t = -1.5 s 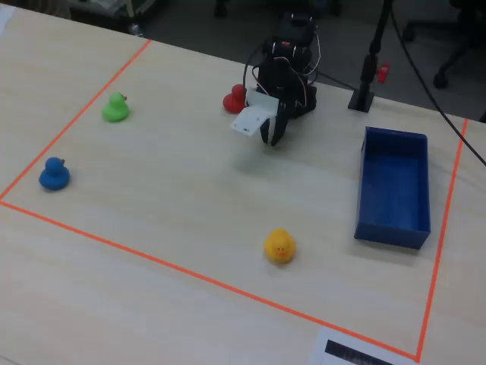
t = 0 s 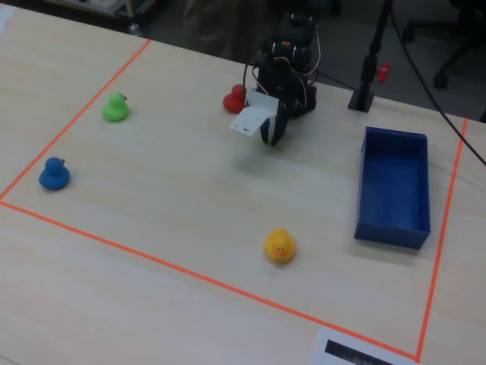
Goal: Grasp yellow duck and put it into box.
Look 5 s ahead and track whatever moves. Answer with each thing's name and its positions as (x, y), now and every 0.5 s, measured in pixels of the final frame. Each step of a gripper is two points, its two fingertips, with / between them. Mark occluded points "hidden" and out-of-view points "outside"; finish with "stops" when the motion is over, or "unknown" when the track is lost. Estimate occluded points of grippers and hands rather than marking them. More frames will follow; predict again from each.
yellow rubber duck: (279, 246) (279, 246) (279, 246) (279, 246) (279, 246) (279, 246) (279, 246) (279, 246) (280, 247) (278, 241) (261, 205)
gripper: (267, 144)/(270, 145) (267, 144)/(270, 145) (267, 144)/(270, 145) (267, 144)/(270, 145) (267, 144)/(270, 145) (259, 137)/(275, 144) (266, 166)/(304, 180) (271, 209)/(312, 221) (268, 241)/(311, 250) (257, 258)/(289, 265) (239, 240)/(242, 241)

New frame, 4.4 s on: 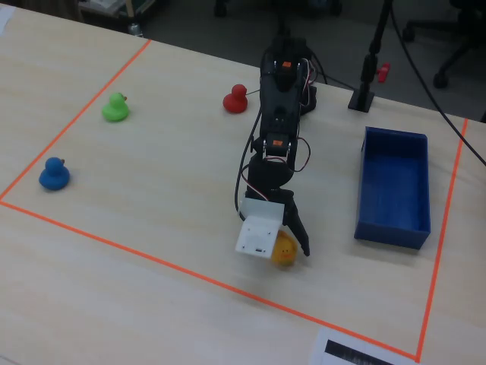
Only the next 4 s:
yellow rubber duck: (282, 249) (265, 212) (289, 172) (375, 126) hidden (387, 186) (392, 190) (392, 197) (388, 202)
gripper: (262, 254)/(303, 263) (242, 251)/(244, 252) (267, 160)/(270, 161) (364, 142)/(366, 143) (406, 165)/(409, 165) (372, 187)/(402, 192) (313, 123)/(313, 123) (261, 132)/(261, 132) (265, 143)/(265, 143)

